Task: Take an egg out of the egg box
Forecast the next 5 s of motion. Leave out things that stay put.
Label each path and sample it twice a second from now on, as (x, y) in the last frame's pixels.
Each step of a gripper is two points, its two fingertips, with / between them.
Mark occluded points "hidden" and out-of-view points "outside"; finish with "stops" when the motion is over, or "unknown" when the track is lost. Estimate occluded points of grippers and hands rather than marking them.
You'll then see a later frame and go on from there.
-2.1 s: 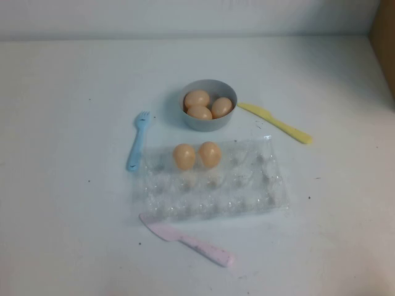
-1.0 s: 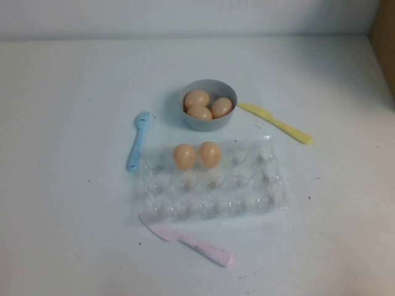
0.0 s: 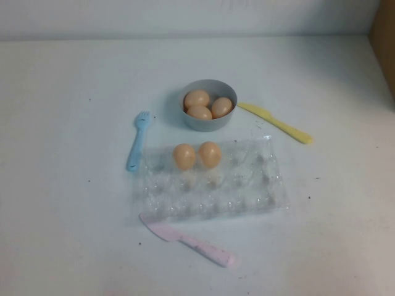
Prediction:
robot's right gripper: outside outside (322, 155)/(322, 155) (267, 122)/(285, 98) (219, 150)/(223, 124) (205, 157)/(207, 132) (206, 165)/(208, 140) (206, 159)/(207, 145) (205, 138)/(206, 124) (202, 139)/(207, 114) (207, 160)/(208, 134)

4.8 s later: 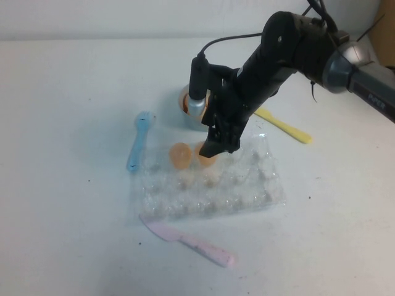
brown egg: (206, 153) (204, 152) (202, 153) (199, 152) (198, 151) (196, 144) (199, 128) (210, 103) (217, 88) stops
robot's right gripper: (204, 152)/(207, 127) (205, 163)/(207, 138) (202, 157)/(204, 141) (198, 158)/(200, 138) (198, 164)/(201, 144) (198, 160)/(200, 144) (194, 126)/(197, 109) (203, 91)/(214, 79) (206, 85)/(223, 70) (219, 6)/(220, 6) (345, 1)/(345, 1)

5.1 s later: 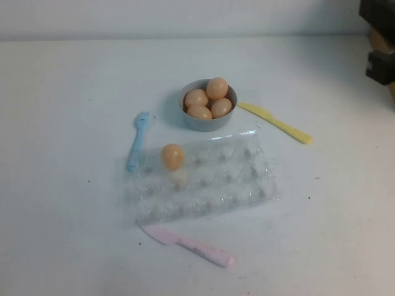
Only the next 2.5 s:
robot's right gripper: (369, 1)/(369, 1) (373, 66)/(373, 65) (380, 160)/(380, 160) outside outside outside

